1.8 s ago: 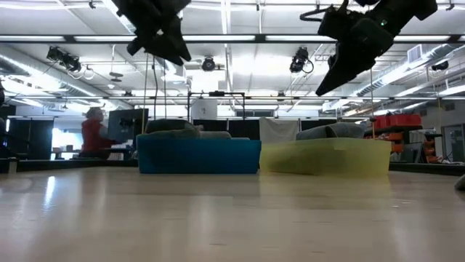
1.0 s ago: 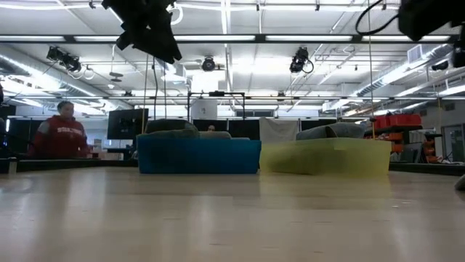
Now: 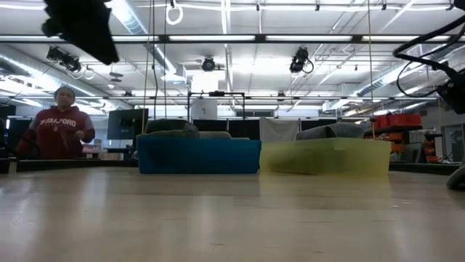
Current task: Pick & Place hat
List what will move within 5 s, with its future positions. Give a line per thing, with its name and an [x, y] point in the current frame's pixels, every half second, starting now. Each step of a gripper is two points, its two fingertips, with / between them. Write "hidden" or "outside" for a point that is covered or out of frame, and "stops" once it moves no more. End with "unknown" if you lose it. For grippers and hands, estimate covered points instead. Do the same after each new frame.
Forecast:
dark green cap: [458, 178] [450, 149] [378, 163] [378, 163] [371, 162] [323, 122] [253, 83] [220, 110] [193, 130] stops
robot's left gripper: [112, 63]/[118, 61] [90, 60]/[95, 58] [88, 61]/[93, 59] [85, 63]/[91, 60] [87, 62]/[92, 59] [85, 61]/[90, 58] [70, 48]/[71, 42] [70, 44]/[71, 36] [69, 44]/[71, 36] [81, 21]/[83, 13] outside
robot's right gripper: outside outside outside [383, 65]/[365, 71] [395, 165]/[371, 160] [328, 83]/[328, 82] [244, 51]/[244, 51] [197, 92]/[197, 92] [200, 135]/[197, 131] [235, 63]/[229, 56] outside

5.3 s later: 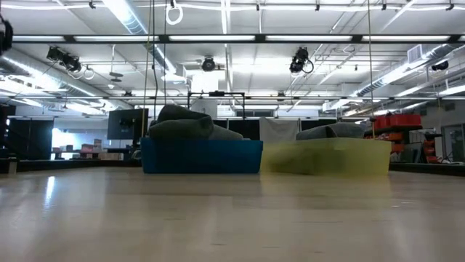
robot's left gripper: outside [86, 48]/[82, 38] outside [125, 39]/[120, 32] [117, 42]/[113, 35] [120, 57]/[116, 51] [120, 61]/[116, 55] stops
robot's right gripper: outside [362, 34]/[361, 37] [369, 45]/[369, 48] [362, 56]/[361, 60] [359, 63]/[358, 66] [357, 74]/[356, 78] stops

